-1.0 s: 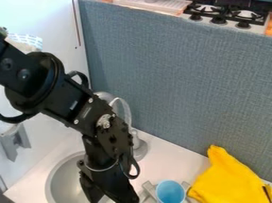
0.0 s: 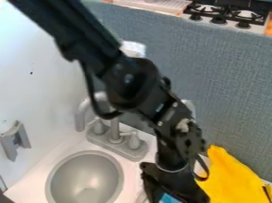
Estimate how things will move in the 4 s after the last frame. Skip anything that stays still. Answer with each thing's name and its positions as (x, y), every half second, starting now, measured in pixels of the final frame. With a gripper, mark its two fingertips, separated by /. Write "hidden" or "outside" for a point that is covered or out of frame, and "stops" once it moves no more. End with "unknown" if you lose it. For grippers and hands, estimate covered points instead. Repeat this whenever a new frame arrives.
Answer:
blue plastic cup: (170, 195) (170, 195) (170, 195) (170, 196) (166, 197) (142, 187) (126, 191) (110, 196) (94, 200)
black robot gripper: (154, 201)/(189, 201) (168, 197)/(201, 201) (173, 200)/(204, 201) (171, 201)/(191, 201) (171, 201)/(181, 201) (147, 191)/(157, 201) (131, 195)/(140, 201) (114, 199)/(124, 201) (98, 201)/(107, 201)

